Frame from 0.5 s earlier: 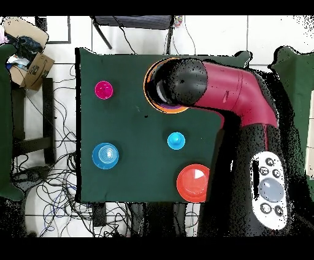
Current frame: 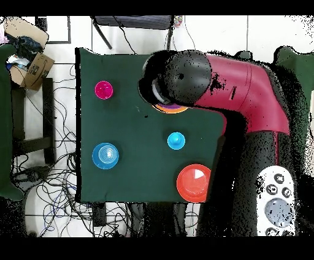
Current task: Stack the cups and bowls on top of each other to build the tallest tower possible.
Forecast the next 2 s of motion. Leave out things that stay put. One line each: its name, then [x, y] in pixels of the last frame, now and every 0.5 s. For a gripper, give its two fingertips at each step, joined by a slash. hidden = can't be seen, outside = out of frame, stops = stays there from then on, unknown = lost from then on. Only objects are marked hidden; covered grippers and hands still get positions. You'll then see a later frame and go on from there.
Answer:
gripper: [172, 77]/[179, 89] [157, 75]/[165, 87] [131, 77]/[139, 89] [114, 87]/[123, 97] [113, 90]/[122, 100]

